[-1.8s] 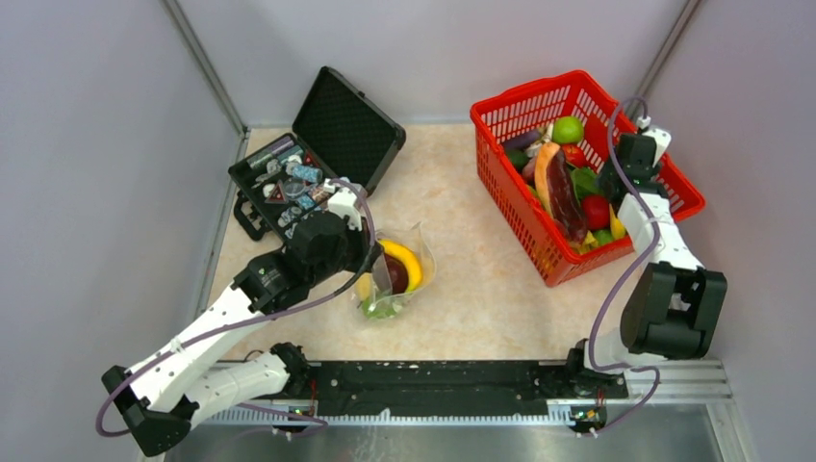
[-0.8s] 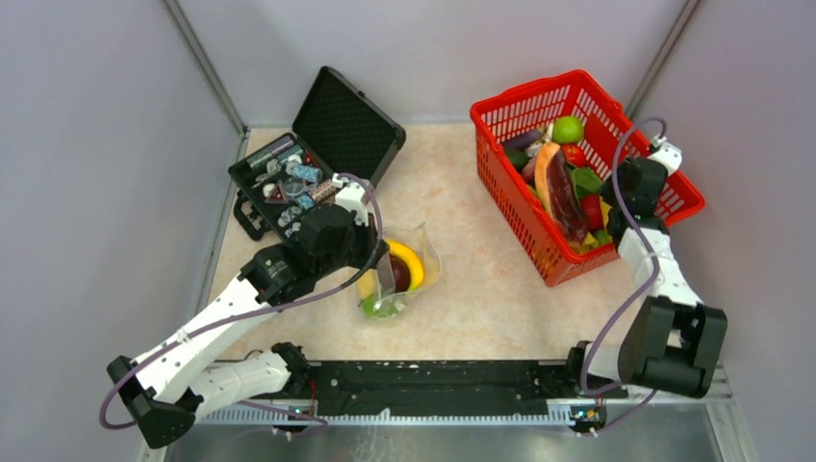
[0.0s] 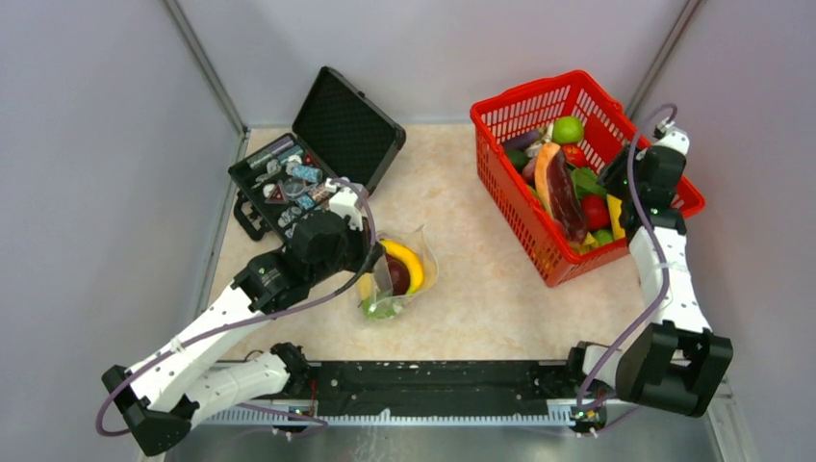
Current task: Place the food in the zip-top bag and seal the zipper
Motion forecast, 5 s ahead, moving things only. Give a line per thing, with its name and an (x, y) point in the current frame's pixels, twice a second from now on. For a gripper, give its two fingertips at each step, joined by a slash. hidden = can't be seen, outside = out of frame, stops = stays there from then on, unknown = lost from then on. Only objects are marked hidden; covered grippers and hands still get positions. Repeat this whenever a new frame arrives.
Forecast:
yellow banana: (616, 217) (617, 216) (615, 218) (609, 214) (597, 200) (576, 186) (533, 195) (484, 222) (439, 255) (418, 277) (413, 289)
robot's right gripper: (604, 170)/(619, 178) (606, 186)/(629, 196) (610, 188)/(624, 195) (615, 176)/(628, 182) (589, 166)/(601, 168) (566, 161)/(575, 156) (522, 184)/(528, 173) (473, 226)/(474, 210) (431, 267)/(428, 250) (408, 286)/(399, 270) (413, 305)/(401, 289)

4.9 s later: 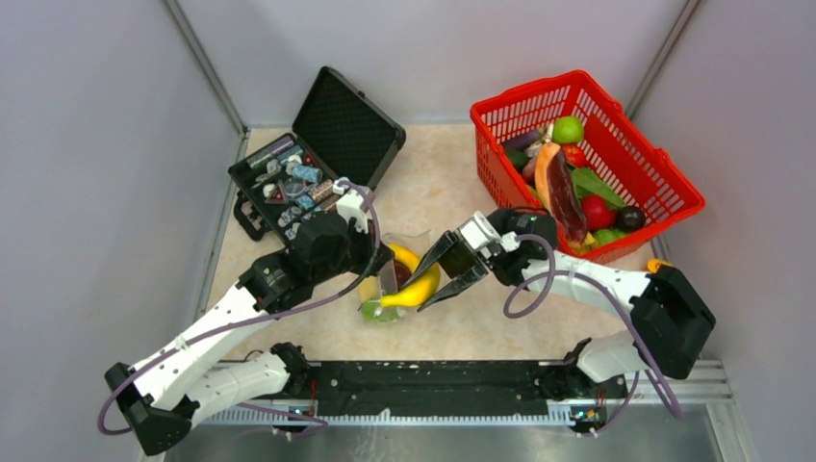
yellow banana: (414, 291) (399, 269) (409, 278) (416, 276) (416, 273) (410, 273) (403, 273) (400, 286) (394, 298) (389, 302) (389, 303)
yellow banana: (408, 263) (421, 273) (400, 241) (398, 255) (396, 257) (397, 257) (398, 258) (410, 266) (417, 278) stops
robot's left gripper: (393, 253)/(393, 253) (390, 254)/(390, 254) (382, 257)/(382, 257) (380, 259)/(380, 259) (378, 261)/(378, 261) (382, 264)/(382, 264) (385, 262)/(385, 262) (382, 258)/(382, 258) stops
robot's right gripper: (415, 306)/(403, 290) (389, 286)/(381, 271) (406, 293)/(398, 278) (409, 289)/(402, 273) (409, 286)/(403, 270) (409, 282)/(403, 266) (400, 281)/(395, 266) (400, 277)/(395, 243) (427, 228)/(444, 200) (476, 174)/(512, 157) (582, 183)/(619, 192)

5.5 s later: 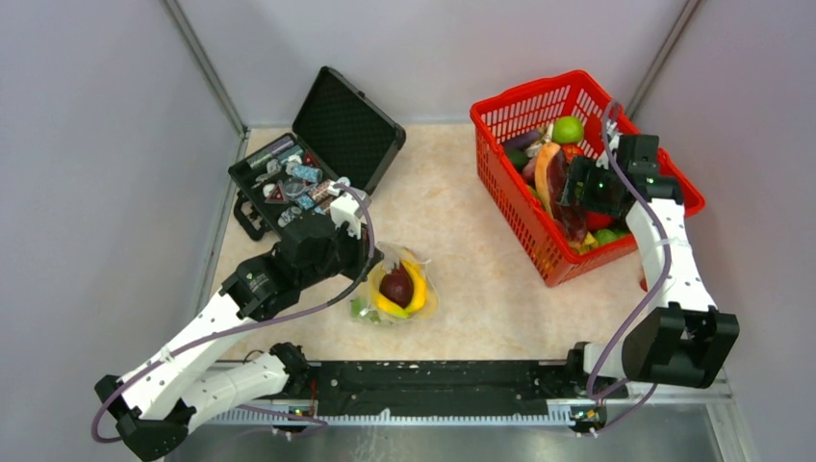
red tomato: (594, 211) (594, 211) (595, 211) (596, 210) (596, 193) (575, 167) (522, 165) (451, 221) (414, 266) (409, 274) (411, 294)
robot's right gripper: (557, 201)/(586, 208) (580, 176)/(611, 185) (580, 206)/(615, 215) (584, 210)/(602, 215) (597, 185)/(621, 192) (573, 160)/(592, 165) (531, 166)/(541, 161) (451, 232)/(456, 218) (417, 283)/(421, 264) (408, 274)/(417, 254) (401, 269)/(412, 247)

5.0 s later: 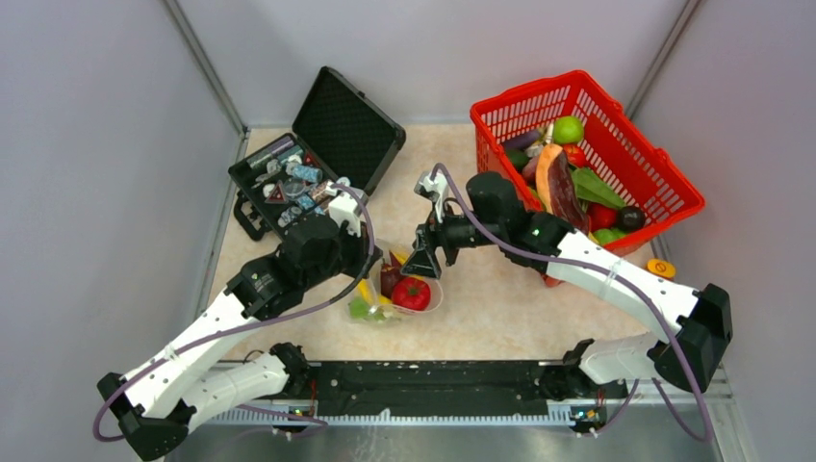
clear zip-top bag: (396, 285) (396, 283) (395, 280) (405, 275) (416, 261) (401, 260) (402, 274) (401, 279) (401, 280) (395, 277) (392, 275)
yellow banana: (380, 297) (380, 297) (379, 294) (391, 292) (411, 282) (403, 277) (401, 289) (400, 290) (399, 290) (394, 289) (391, 288)
red tomato: (411, 294) (410, 293) (410, 291) (414, 282) (417, 268) (403, 278) (402, 294) (405, 297) (405, 297) (399, 296) (396, 295)
yellow banana: (411, 272) (410, 270) (409, 267) (412, 258) (415, 241) (402, 239) (403, 249) (404, 253) (401, 252) (394, 251) (389, 250)
dark red fruit: (393, 278) (393, 277) (392, 274) (399, 269) (409, 259) (398, 257) (399, 269) (398, 272) (396, 272) (391, 271) (387, 271)
green leafy vegetable: (367, 309) (366, 308) (365, 306) (388, 304) (426, 292) (417, 278) (422, 285) (421, 283) (420, 282) stops
robot's left gripper: (381, 251)/(381, 251) (380, 249)/(380, 249) (381, 247)/(381, 247) (384, 249)/(384, 249) (396, 255)/(396, 255) (378, 249)/(391, 254) (349, 228)/(382, 239) (364, 229)/(385, 238) (372, 232)/(372, 232) (365, 229)/(365, 229) (360, 228)/(360, 228)
robot's right gripper: (401, 270)/(412, 247) (430, 259)/(447, 241) (428, 284)/(439, 277) (434, 261)/(434, 261) (410, 223)/(411, 222) (398, 227)/(398, 226) (396, 234)/(396, 234) (395, 236)/(395, 236) (391, 240)/(392, 240) (383, 250)/(397, 230) (416, 272)/(430, 249)

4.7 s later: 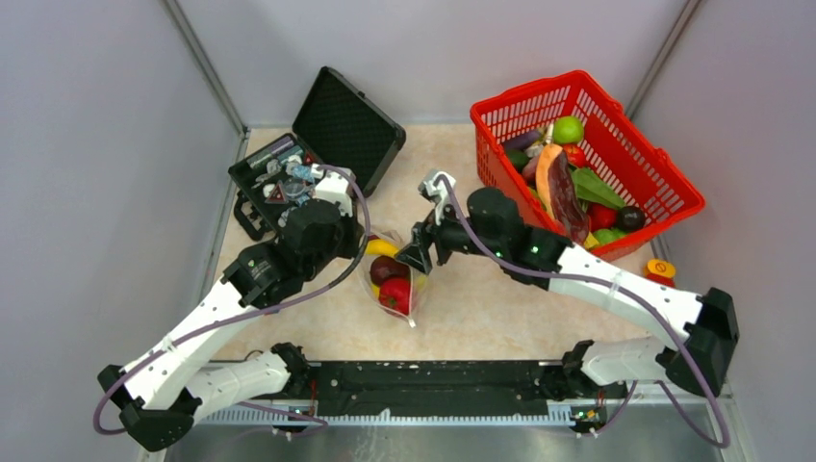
green leafy vegetable: (414, 281) (413, 280) (412, 278) (410, 277) (408, 276) (408, 273) (407, 271) (406, 271) stops
robot's right gripper: (395, 256)/(410, 235) (417, 300)/(428, 271) (416, 326)/(423, 289) (403, 331)/(416, 296) (396, 315)/(413, 291) (397, 306)/(407, 293) (400, 302)/(409, 292) (399, 304)/(414, 287) (400, 308)/(417, 289) (411, 297)/(413, 294) (411, 295)/(411, 295)

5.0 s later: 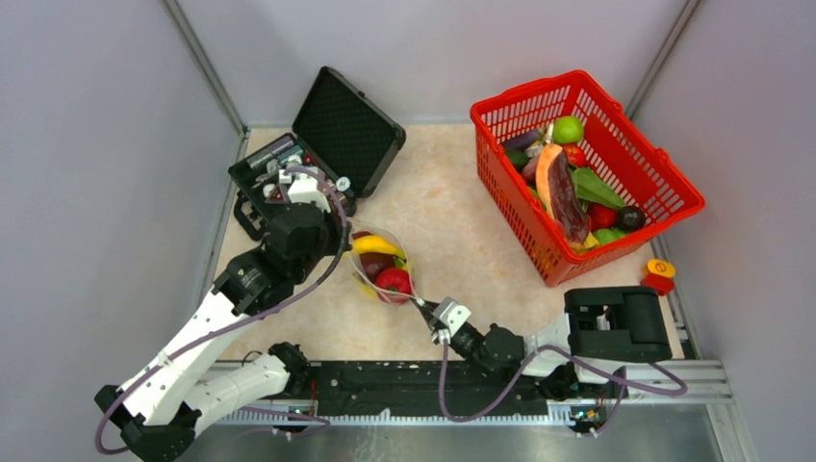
clear zip-top bag: (383, 263) (402, 271) (413, 281) (416, 284) (418, 285) (420, 285) (420, 287) stops
yellow banana: (381, 281) (413, 298) (427, 311) stops
red tomato: (394, 285) (406, 280) (414, 294) (417, 300) (421, 302) (423, 302) (422, 300) (422, 296) (423, 286) (421, 290) (420, 292)
yellow banana: (380, 246) (397, 254) (402, 263) (402, 265) (407, 265) stops
dark red fruit: (376, 264) (388, 280) (396, 288) (396, 292) (396, 294) (396, 295) (395, 295) stops
green leafy vegetable: (402, 265) (431, 301) (444, 318) (447, 320) (449, 320) (449, 320) (449, 319) (448, 318) (442, 319) (441, 323) (440, 325)
robot's left gripper: (348, 223)/(348, 223) (330, 222)/(362, 222) (328, 216)/(368, 228) (364, 200)/(392, 236) (416, 193)/(420, 241) (435, 225)/(426, 273) (447, 249)/(437, 295) (440, 242)/(433, 283) (436, 258)/(435, 269) (442, 238)/(435, 280) (448, 242)/(435, 281)
robot's right gripper: (411, 295)/(411, 295) (421, 274)/(422, 274) (429, 287)/(429, 286) (436, 286)/(436, 285) (443, 287)/(443, 286) (445, 286)/(445, 285) (446, 284)/(446, 283) (446, 284)/(446, 284) (446, 283)/(446, 283) (446, 285)/(446, 284) (442, 290)/(443, 290)

